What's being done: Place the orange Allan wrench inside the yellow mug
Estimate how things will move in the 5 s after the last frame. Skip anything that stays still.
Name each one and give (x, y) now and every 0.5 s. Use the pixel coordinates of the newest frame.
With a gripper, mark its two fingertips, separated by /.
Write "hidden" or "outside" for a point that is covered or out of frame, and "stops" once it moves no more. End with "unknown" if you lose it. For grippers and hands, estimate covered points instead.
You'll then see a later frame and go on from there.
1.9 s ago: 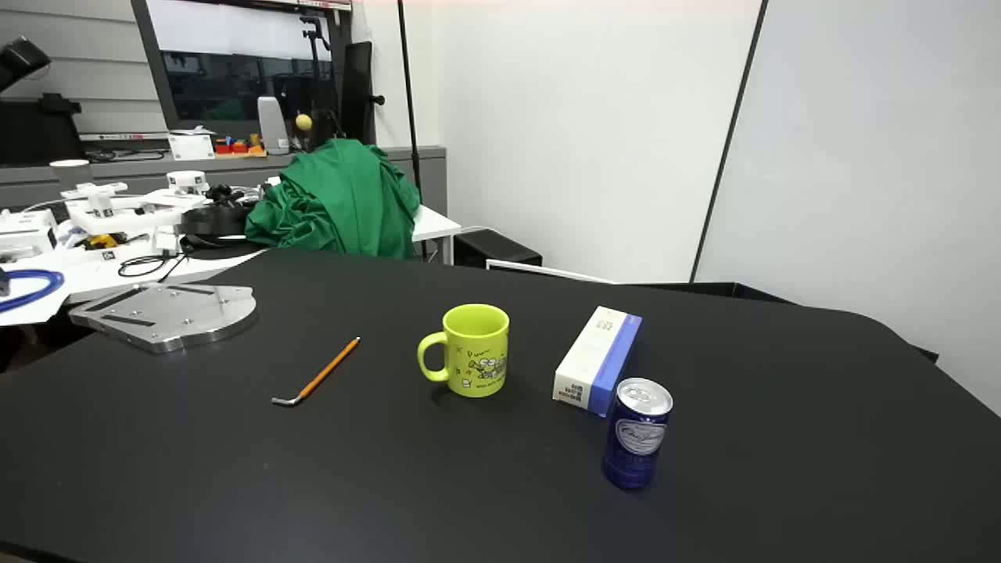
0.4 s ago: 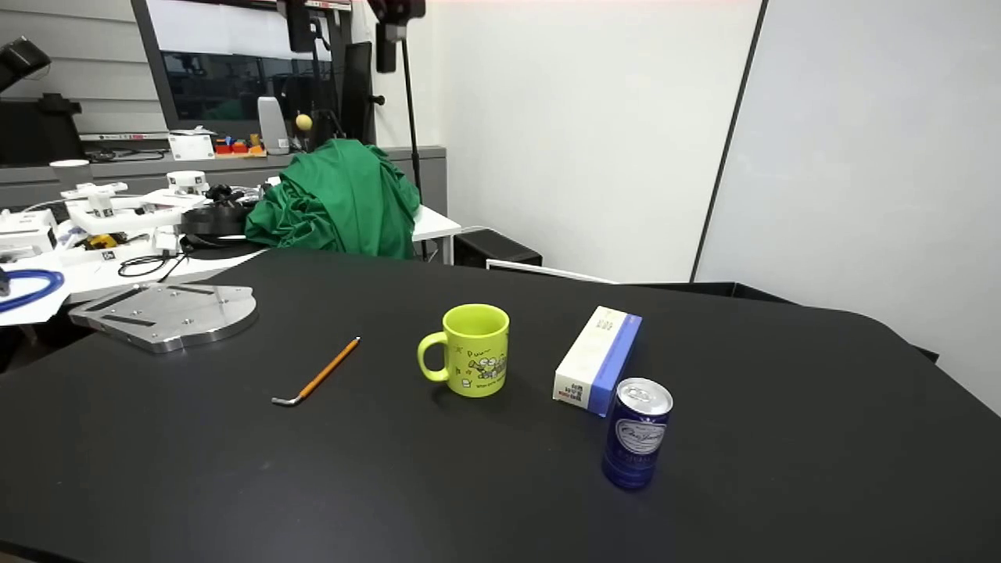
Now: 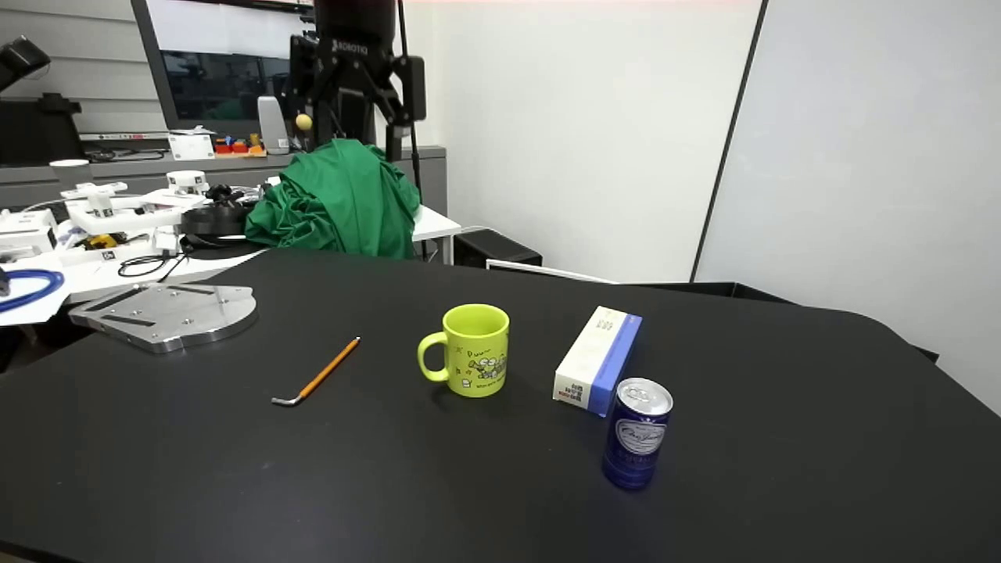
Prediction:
gripper: (392, 159)/(328, 143) (381, 224)/(331, 208) (366, 258)/(319, 242) (351, 278)/(302, 263) (352, 281)/(301, 266) (355, 329)/(304, 314) (367, 347)/(319, 332) (375, 344)/(326, 331) (377, 344)/(328, 333) (380, 349)/(331, 338) (374, 353)/(344, 346)

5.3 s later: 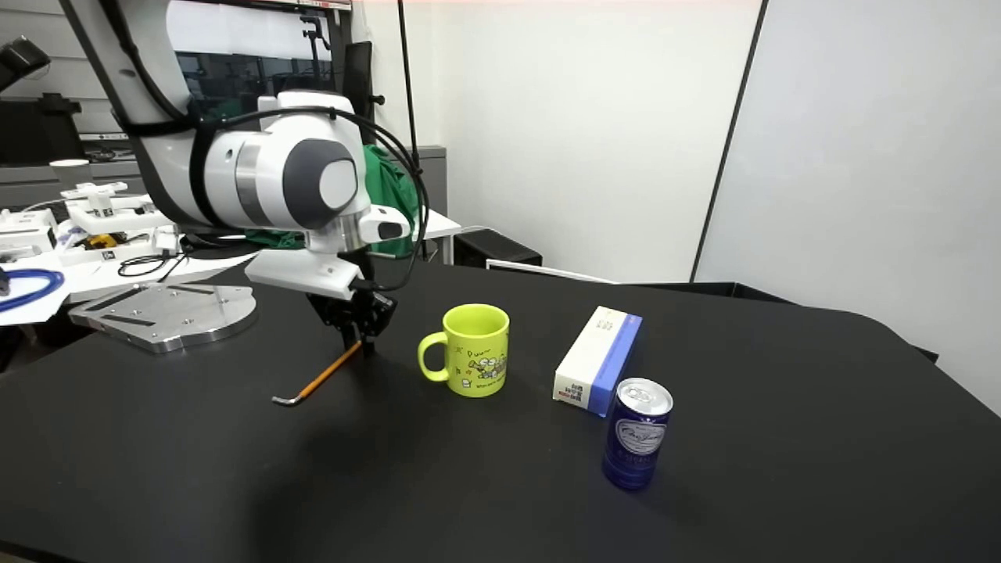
orange Allen wrench: (321, 377) (325, 380) (349, 339) (375, 296) (424, 247) (441, 224) (453, 204) (496, 222) (518, 252) (521, 258) (522, 259)
gripper: (368, 350)/(352, 346) (368, 350)/(363, 348) (418, 325)/(414, 323) (422, 280)/(418, 279) (467, 222)/(462, 220) (483, 188)/(479, 185) (488, 167)/(484, 164) (539, 182)/(534, 179) (560, 210)/(554, 208) (558, 234)/(552, 232) (560, 219)/(554, 218)

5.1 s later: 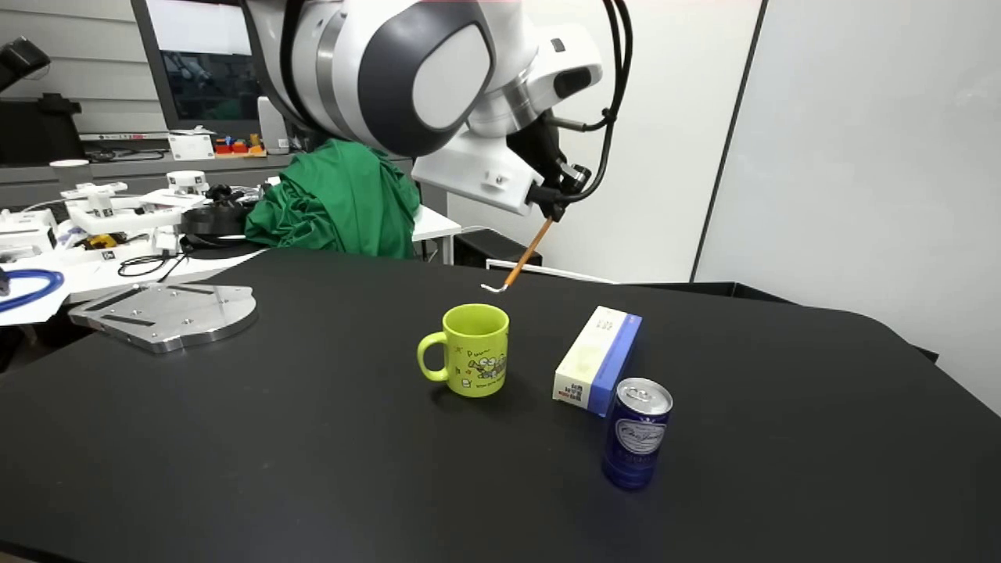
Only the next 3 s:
orange Allen wrench: (522, 260) (513, 269) (504, 279) (495, 288) (488, 299) (481, 312) (477, 317)
gripper: (558, 214)/(552, 212) (542, 223)/(537, 222) (534, 235)/(529, 234) (527, 243)/(521, 242) (520, 253)/(515, 252) (507, 272)/(502, 271) (504, 279)/(496, 278)

